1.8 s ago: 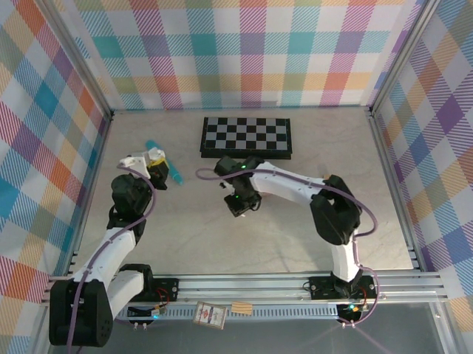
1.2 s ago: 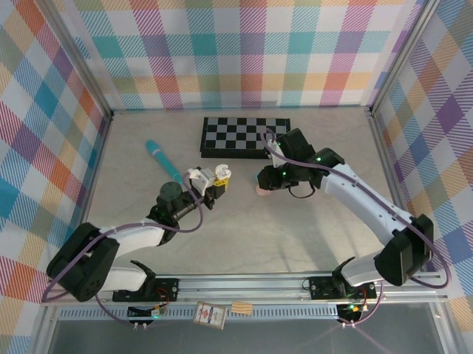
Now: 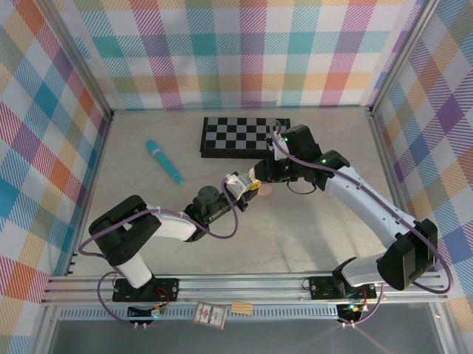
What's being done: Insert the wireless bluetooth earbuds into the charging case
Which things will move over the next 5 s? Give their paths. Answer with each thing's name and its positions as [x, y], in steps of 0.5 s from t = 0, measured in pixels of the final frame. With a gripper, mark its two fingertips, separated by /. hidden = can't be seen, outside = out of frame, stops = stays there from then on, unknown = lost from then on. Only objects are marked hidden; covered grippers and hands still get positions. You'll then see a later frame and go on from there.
white charging case: [254, 176] [254, 176] [254, 176] [254, 175] [253, 173] [253, 169] [253, 166] stops
robot's left gripper: [256, 178]/[259, 182] [256, 178]/[260, 181] [256, 178]/[260, 181] [257, 178]/[260, 181] [255, 177]/[258, 180] [256, 174]/[259, 177] [257, 171]/[260, 174] stops
robot's right gripper: [255, 173]/[260, 173] [256, 174]/[260, 174] [254, 170]/[259, 170] [254, 170]/[258, 170] [252, 170]/[257, 170] [253, 168]/[257, 168] [255, 165]/[258, 165] [258, 165]/[263, 166] [260, 166]/[269, 167] [264, 165]/[271, 167] [259, 171]/[268, 172]

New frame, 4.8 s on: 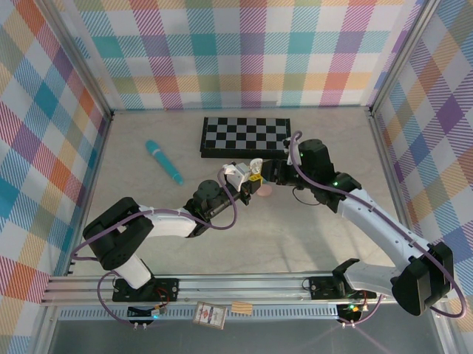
white charging case: [256, 166] [257, 167] [258, 172] [257, 173] [257, 175] [255, 177] [255, 185] [257, 195] [259, 196] [260, 194] [265, 190]
robot's left gripper: [259, 170]/[262, 173] [260, 170]/[264, 174] [260, 174]/[262, 178] [259, 176]/[261, 179] [258, 177]/[261, 181] [256, 178]/[259, 181] [254, 181]/[256, 185] [258, 196]/[259, 200] [259, 197]/[259, 202] [258, 194]/[259, 200] [239, 187]/[249, 214]
robot's right gripper: [260, 169]/[269, 170] [260, 169]/[274, 170] [259, 160]/[278, 163] [264, 169]/[284, 172] [259, 162]/[279, 162] [258, 170]/[278, 170] [267, 180]/[281, 163] [264, 201]/[264, 181] [260, 201]/[260, 189] [261, 198]/[261, 193] [266, 193]/[269, 189]

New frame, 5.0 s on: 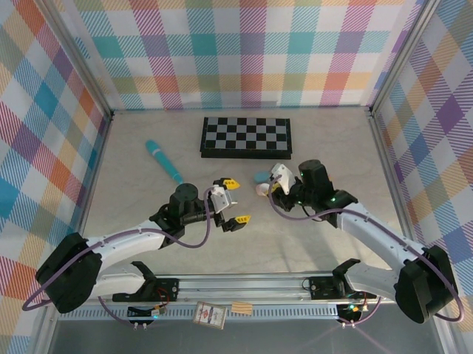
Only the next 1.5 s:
white charging case: [265, 190] [273, 207] stops
robot's left gripper: [239, 187]/[249, 214] [235, 199]/[243, 226] [208, 178]/[227, 197] [157, 179]/[183, 182]
robot's right gripper: [267, 193]/[269, 189] [270, 207]/[273, 208] [269, 192]/[291, 192] [318, 175]/[344, 178]

